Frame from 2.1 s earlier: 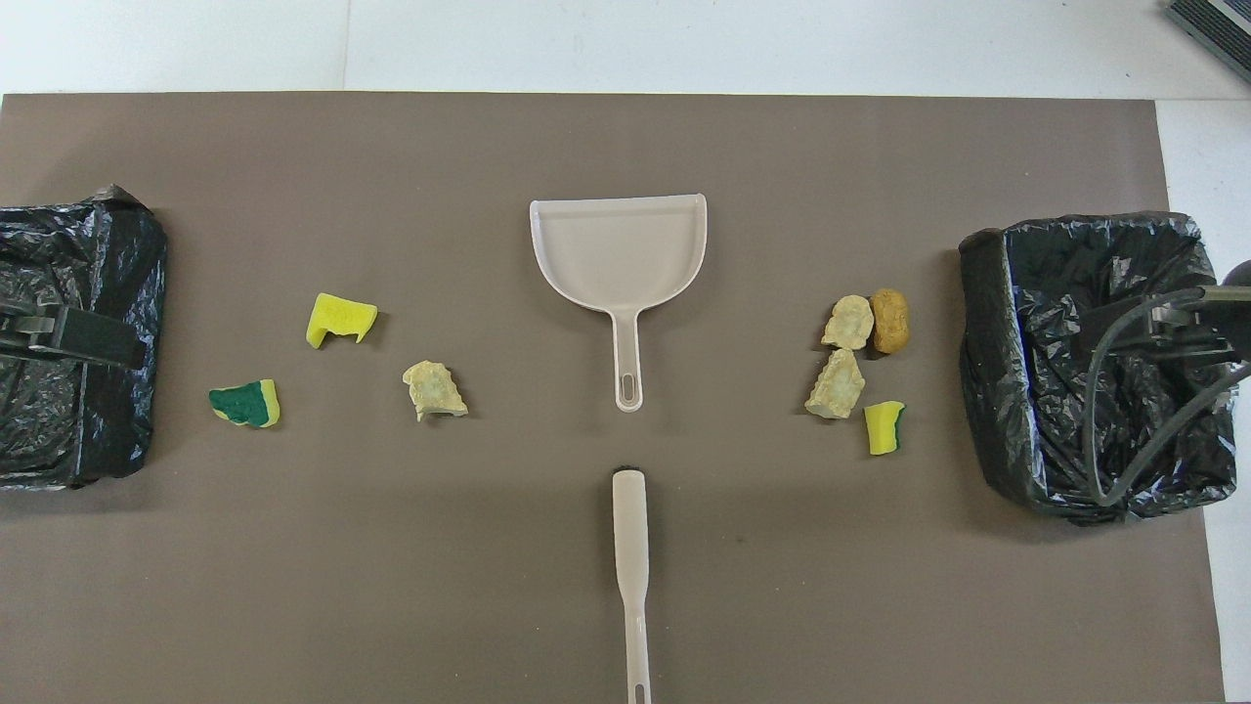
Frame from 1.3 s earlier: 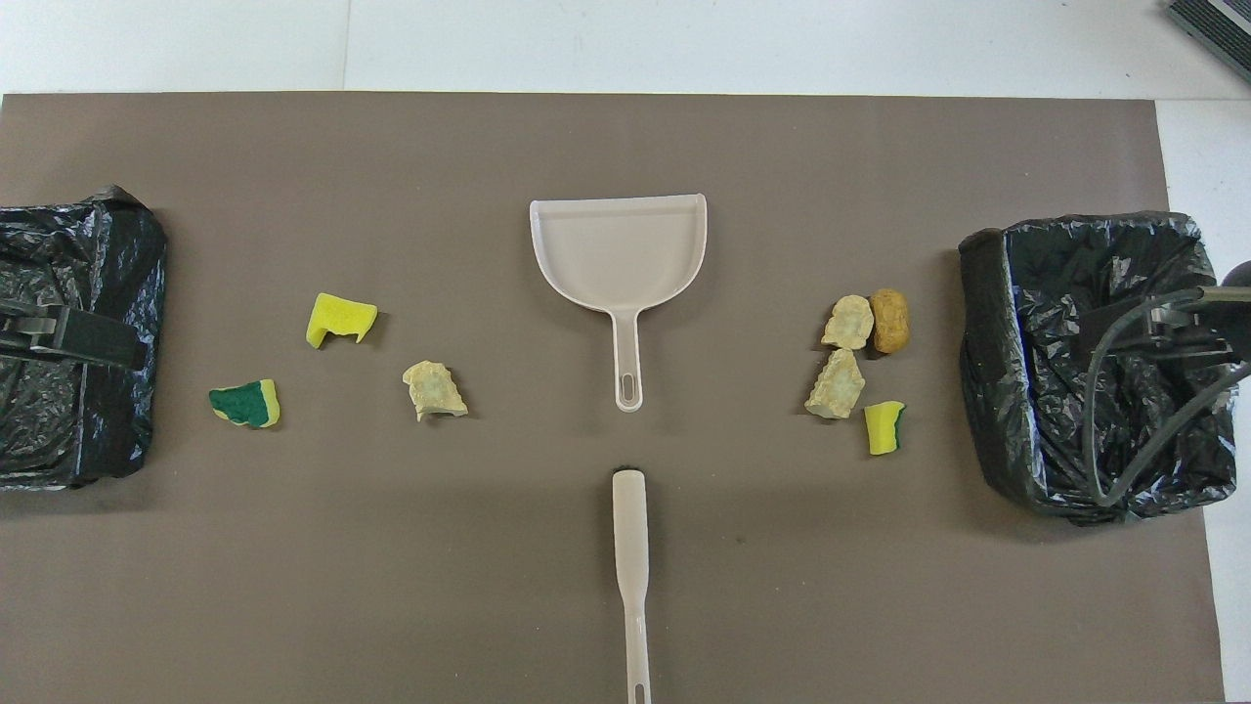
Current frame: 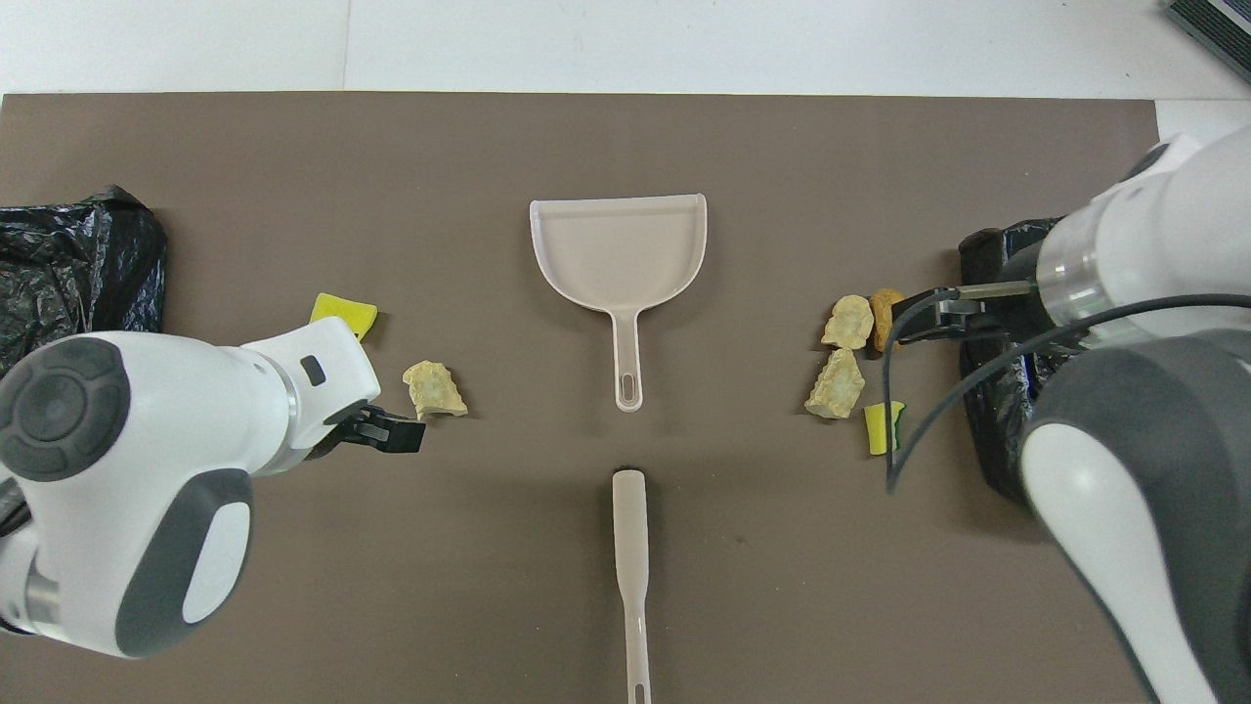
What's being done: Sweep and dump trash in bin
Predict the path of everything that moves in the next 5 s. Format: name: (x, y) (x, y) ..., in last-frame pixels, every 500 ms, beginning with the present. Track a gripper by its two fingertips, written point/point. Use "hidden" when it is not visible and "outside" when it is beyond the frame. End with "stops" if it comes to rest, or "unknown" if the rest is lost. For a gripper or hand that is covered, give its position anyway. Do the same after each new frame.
beige dustpan: (620, 270) (620, 270) (620, 270) (620, 270) (620, 270) (620, 269) (630, 259) (650, 247) (659, 265) (626, 322) (594, 379)
beige hand brush: (631, 587) (631, 587) (631, 587) (631, 587) (631, 587) (631, 587) (626, 589) (588, 578) (491, 506) (324, 457) (157, 408)
robot's left gripper: (404, 423)/(322, 400) (534, 502)/(460, 476) (635, 594)/(560, 571) (673, 628)/(602, 603) (670, 625)/(599, 602) (658, 626)/(603, 612) (642, 625)/(611, 618) (607, 625)/(586, 623) (508, 531)/(484, 533) (354, 437)/(329, 442) (141, 407)/(115, 412)
robot's right gripper: (1012, 328)/(910, 331) (811, 322)/(725, 316) (679, 371)/(604, 365) (670, 358)/(597, 354) (665, 349)/(593, 350) (652, 351)/(606, 352) (649, 344)/(625, 345) (679, 323)/(654, 326) (727, 348)/(703, 359) (740, 350)/(727, 372) (702, 418)/(695, 442)

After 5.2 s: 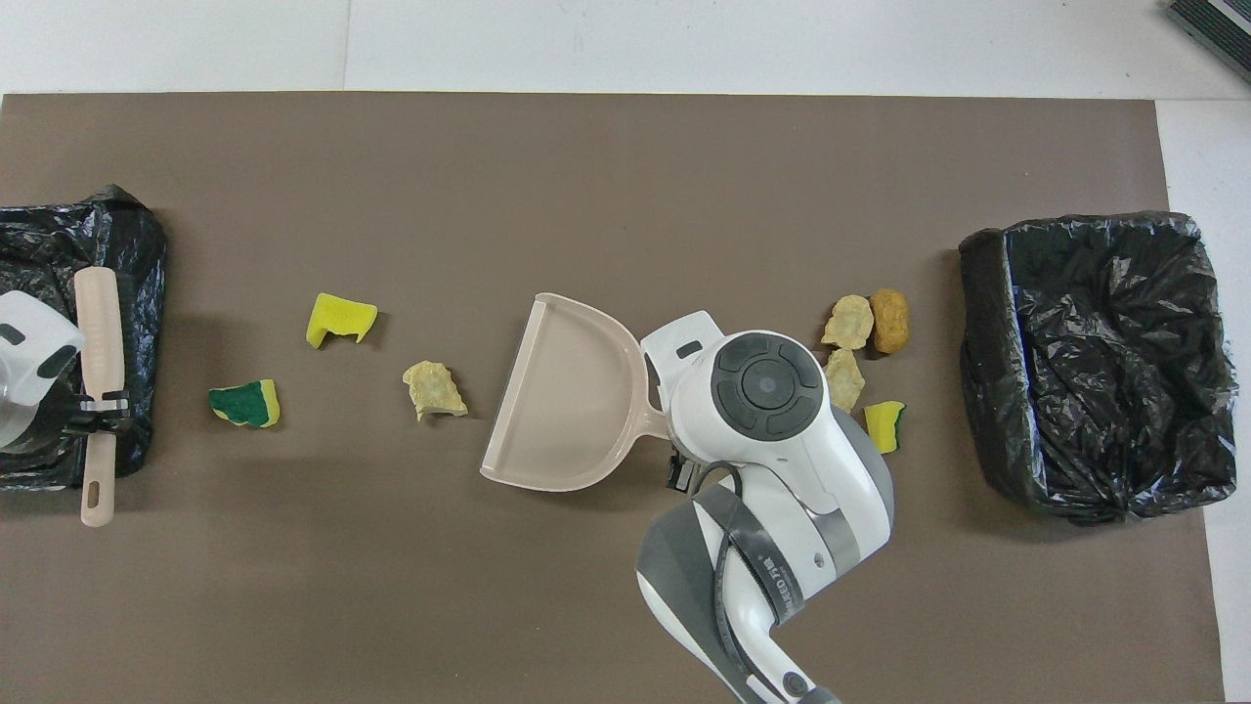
beige dustpan: (582, 399) (564, 404) (546, 408) (542, 416) (544, 420) (541, 425) (542, 429) (543, 430) (538, 416) (541, 367) (585, 288)
beige hand brush: (100, 391) (219, 402) (339, 413) (445, 443) (462, 459) (450, 459) (446, 504) (422, 546) (363, 516) (354, 534) (398, 548)
notched yellow sponge piece: (342, 319) (390, 322) (439, 325) (494, 331) (512, 330) (507, 346) (506, 358) (505, 358) (501, 344) (500, 290) (538, 213)
green and yellow sponge piece: (244, 403) (324, 403) (404, 403) (494, 434) (516, 461) (505, 458) (520, 470) (534, 484) (530, 468) (527, 417) (565, 342)
pale crumpled food scrap: (434, 391) (449, 385) (465, 379) (516, 397) (552, 421) (550, 431) (553, 435) (555, 433) (551, 417) (555, 367) (597, 294)
robot's left gripper: (113, 421)/(88, 425) (220, 445)/(199, 446) (340, 428)/(321, 427) (459, 472)/(441, 467) (474, 494)/(453, 487) (440, 477)/(418, 474) (485, 541)/(464, 536) (427, 580)/(405, 575) (368, 539)/(345, 537) (362, 567)/(339, 565) (389, 573)/(366, 572)
robot's right gripper: (691, 420)/(684, 444) (658, 443)/(652, 466) (644, 436)/(637, 460) (645, 438)/(638, 461) (641, 447)/(632, 470) (642, 455)/(632, 478) (649, 466)/(639, 489) (651, 468)/(642, 490) (645, 453)/(635, 476) (649, 407)/(638, 428) (686, 336)/(675, 357)

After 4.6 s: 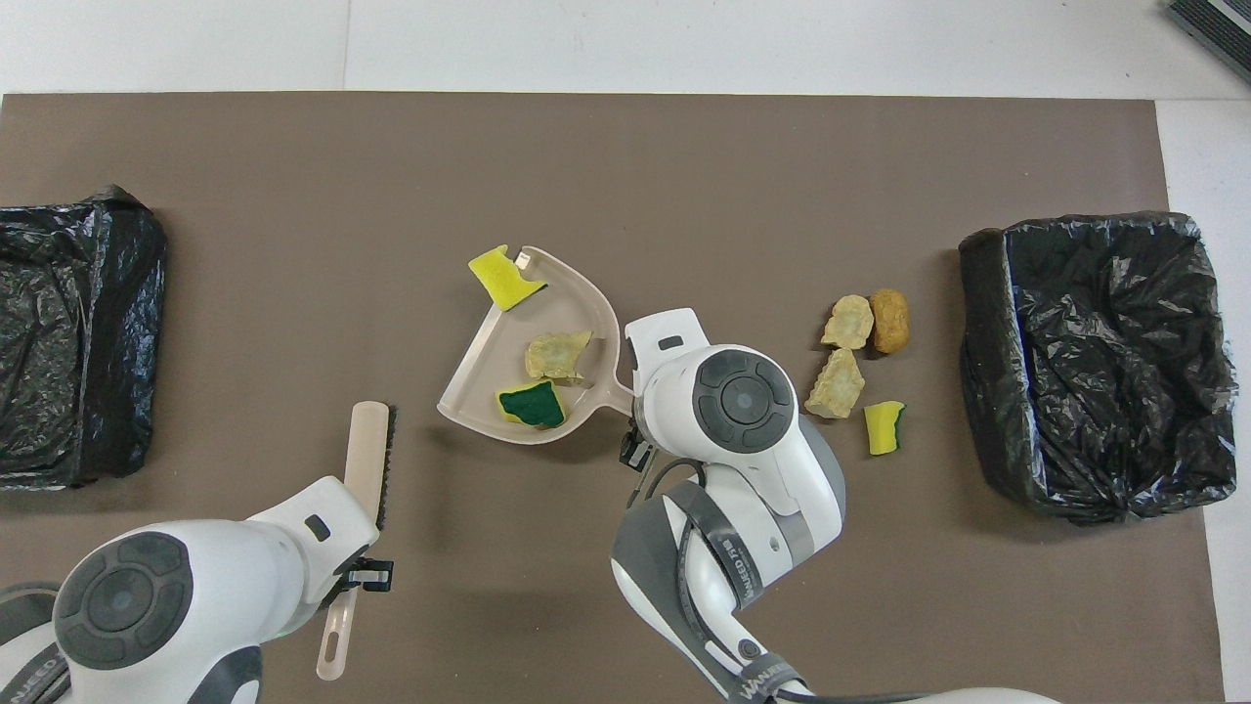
beige dustpan: (545, 356) (601, 259) (701, 199) (880, 233) (1072, 268) (1232, 378) (1249, 397) (1249, 406) (1249, 403) (1242, 376) (1204, 349)
beige hand brush: (354, 538) (417, 553) (523, 580) (534, 583) stops
notched yellow sponge piece: (504, 278) (553, 186) (668, 161) (841, 205) (1020, 243) (1182, 349) (1153, 368) (1050, 366) stops
green and yellow sponge piece: (530, 405) (580, 315) (674, 261) (858, 295) (1045, 334) (1206, 441) (1220, 450) (1231, 437) (1249, 436) hidden (1099, 375)
pale crumpled food scrap: (559, 356) (613, 268) (717, 214) (894, 246) (1082, 282) (1236, 386) (1221, 393) (1052, 391) stops
robot's left gripper: (363, 565)/(341, 564) (422, 579)/(400, 579) (536, 605)/(515, 605) (552, 598)/(504, 598) (489, 477)/(412, 483) (354, 375)/(275, 376) (225, 358)/(134, 355) (189, 360)/(94, 359) stops
robot's right gripper: (652, 398)/(641, 420) (708, 309)/(697, 332) (812, 247)/(801, 271) (1007, 264)/(1001, 289) (1223, 290)/(1218, 317) outside outside outside outside outside outside

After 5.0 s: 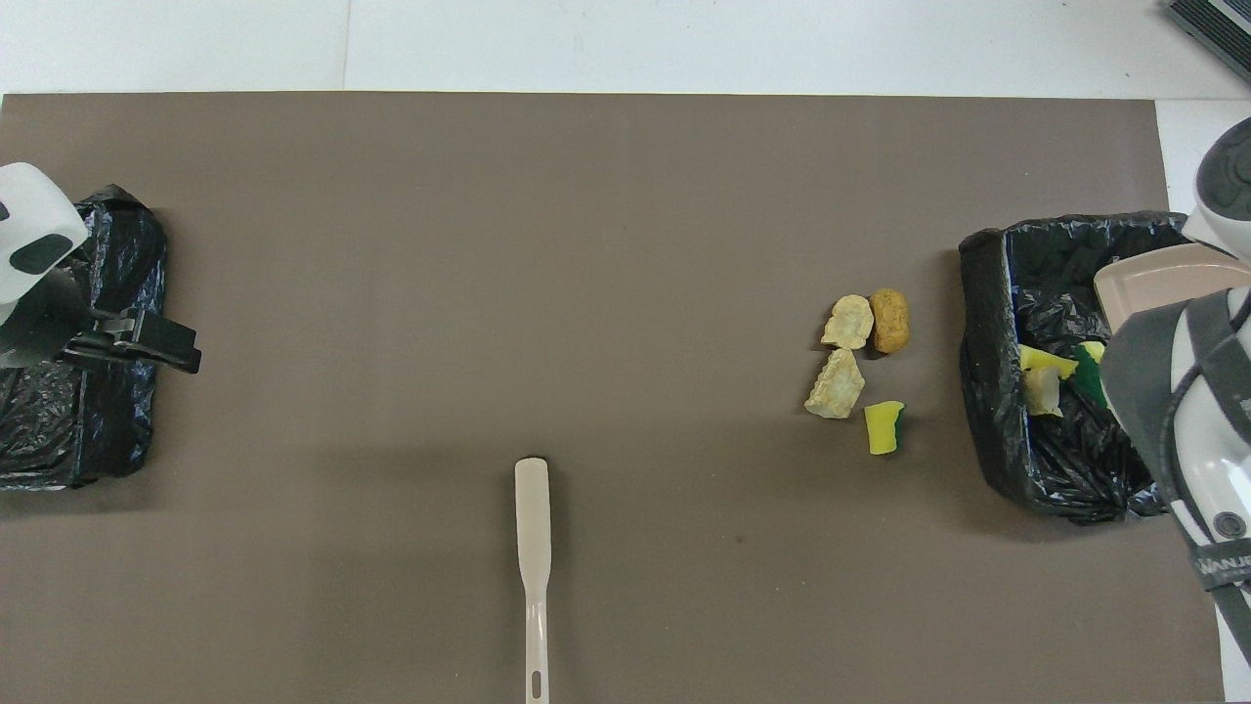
beige dustpan: (1202, 348) (1237, 367) (1190, 372) (1037, 320) (840, 276) (689, 280) (598, 293) (570, 290) (570, 279) (556, 277) (551, 282)
green and yellow sponge piece: (1099, 375) (1104, 381) (1092, 395) hidden hidden (1093, 403) stops
robot's left gripper: (189, 360)/(93, 359) (189, 360)/(93, 359) (194, 360)/(98, 358) (189, 360)/(93, 359) (189, 360)/(93, 359) (197, 359)/(101, 356) (210, 296)/(115, 292) (322, 270)/(239, 258) (402, 258)/(327, 241) stops
robot's right gripper: outside outside outside (1199, 386)/(1172, 407) (911, 381)/(881, 388) (705, 380)/(677, 381) (611, 392)/(586, 391) (586, 374)/(563, 372) (578, 378)/(555, 376) (565, 371)/(542, 369) (589, 365)/(529, 363)

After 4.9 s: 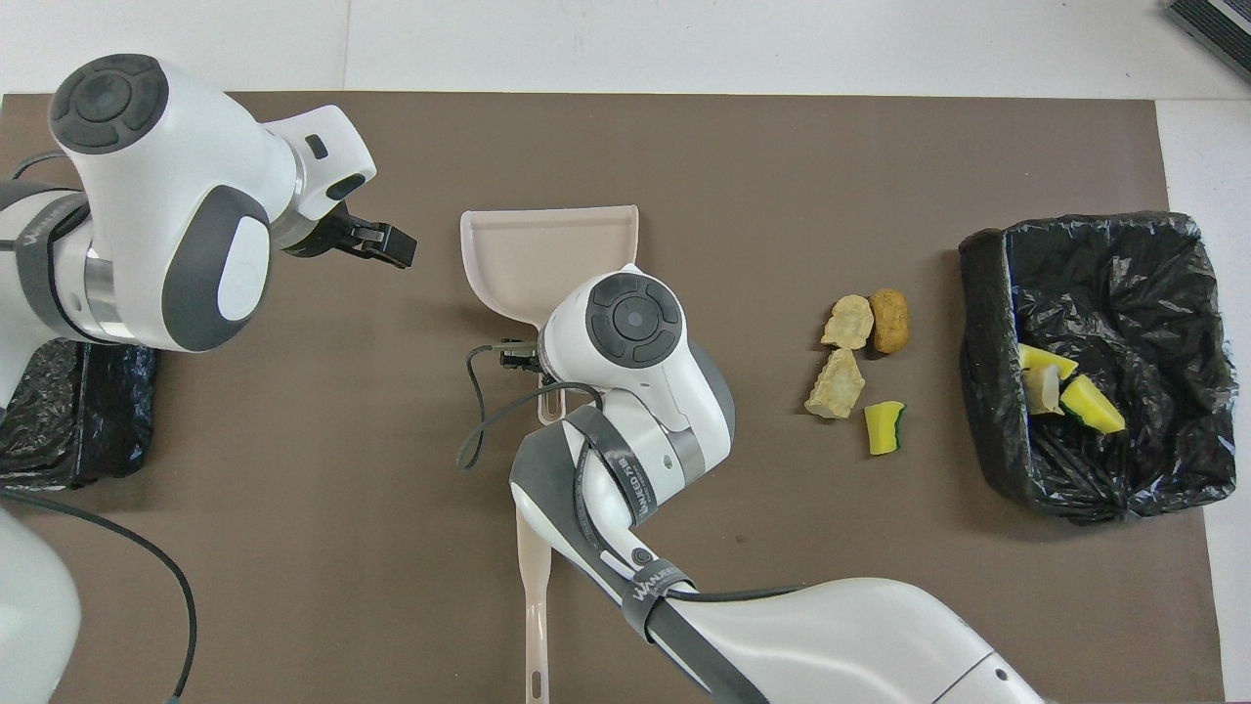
beige dustpan: (551, 282) (551, 282) (551, 282) (551, 282) (553, 281) (569, 278) (517, 240) (416, 203) (383, 236) (418, 293) (462, 335)
beige hand brush: (534, 583) (534, 583) (534, 583) (534, 583) (535, 583) (543, 583) (547, 581) (563, 563) (672, 500) hidden hidden
robot's left gripper: (400, 255)/(324, 238) (409, 260)/(334, 242) (523, 285)/(449, 275) (581, 354)/(510, 347) (582, 371)/(511, 364) (570, 375)/(542, 373) (492, 337)/(468, 330) (337, 294)/(315, 279) (249, 311)/(236, 289) (300, 346)/(293, 323) (347, 371)/(344, 346)
robot's right gripper: (578, 365)/(532, 363) (615, 409)/(534, 409) (595, 566)/(510, 569) (590, 629)/(512, 627) (590, 637)/(522, 635) (560, 638)/(538, 638) (561, 637)/(539, 637) (581, 613)/(559, 616) (665, 560)/(643, 561) (836, 493)/(812, 489) (912, 530)/(888, 522)

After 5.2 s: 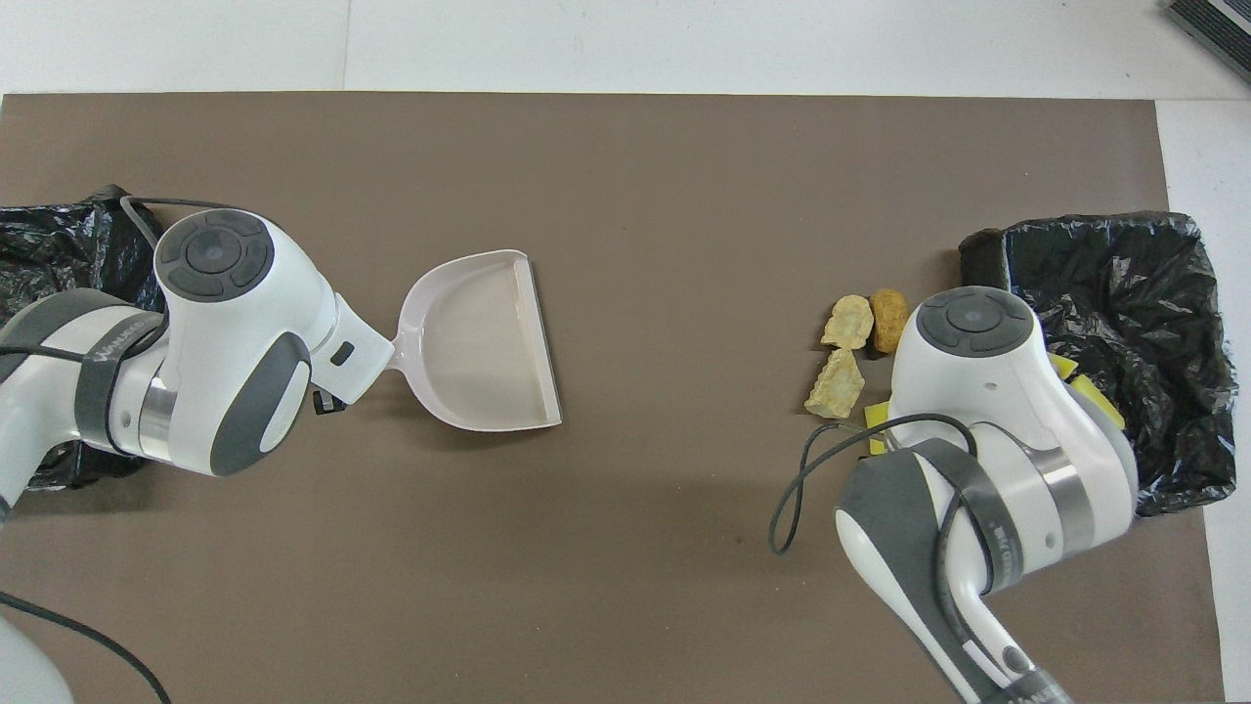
beige dustpan: (463, 344) (482, 352) (534, 368) (544, 371) (547, 370) (547, 370) (547, 364) stops
beige hand brush: hidden (903, 465) (880, 457) (835, 450) (774, 443) (694, 433) (614, 426) (583, 415) (590, 413) (634, 396) (739, 397)
large pale food scrap: (835, 385) (835, 385) (835, 383) (795, 377) (732, 373) (651, 365) (573, 364) (553, 364) stops
small yellow sponge piece: (884, 426) (882, 426) (869, 417) (824, 409) (766, 405) (683, 396) hidden hidden (579, 405) stops
robot's left gripper: (343, 376)/(340, 350) (362, 383)/(358, 358) (422, 406)/(418, 381) (426, 407)/(421, 382) (433, 406)/(428, 381) (436, 405)/(432, 380) (441, 398)/(437, 374) stops
robot's right gripper: (929, 530)/(905, 521) (895, 512)/(873, 503) (877, 501)/(855, 493) (840, 496)/(818, 492) (786, 491)/(765, 490) (708, 479)/(687, 480) (626, 479)/(605, 479) (598, 472)/(576, 473) (606, 473)/(583, 474) (621, 455)/(597, 456) (815, 435)/(791, 436)

